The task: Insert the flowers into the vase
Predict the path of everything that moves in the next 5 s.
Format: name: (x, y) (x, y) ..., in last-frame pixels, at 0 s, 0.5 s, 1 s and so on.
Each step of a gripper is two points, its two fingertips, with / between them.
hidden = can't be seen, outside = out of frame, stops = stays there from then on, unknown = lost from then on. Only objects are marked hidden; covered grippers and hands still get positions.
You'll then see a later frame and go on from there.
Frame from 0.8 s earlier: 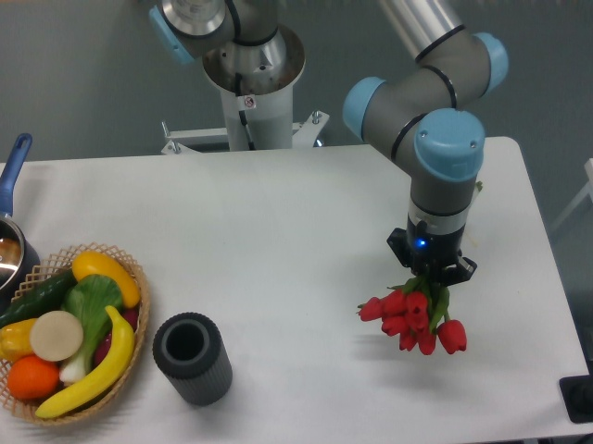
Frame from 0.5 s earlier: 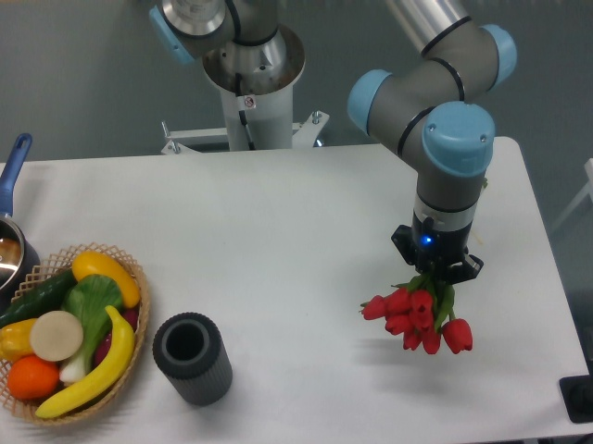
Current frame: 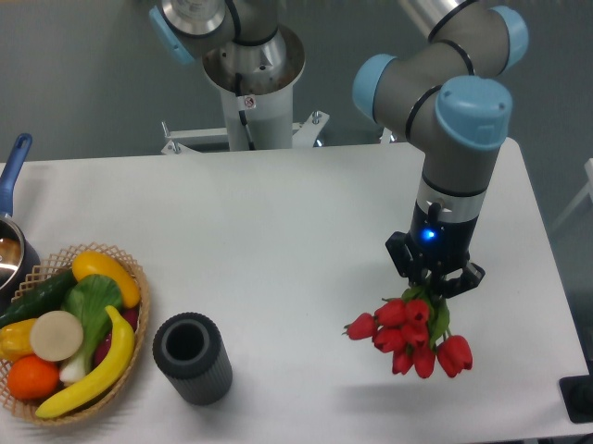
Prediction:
red tulip bouquet: (417, 324) (374, 342) (296, 320) (218, 297) (173, 298) (136, 310) (111, 322) (120, 353) (129, 353) (137, 349) (146, 347)
gripper: (422, 303)/(422, 303) (378, 325)/(378, 325) (282, 320)/(282, 320) (233, 302)/(231, 300) (179, 287)/(177, 284) (160, 313)/(157, 307) (132, 320)/(127, 311) (143, 350)/(139, 341) (150, 352)/(145, 341) (157, 352)/(149, 335) (183, 360)/(163, 320)

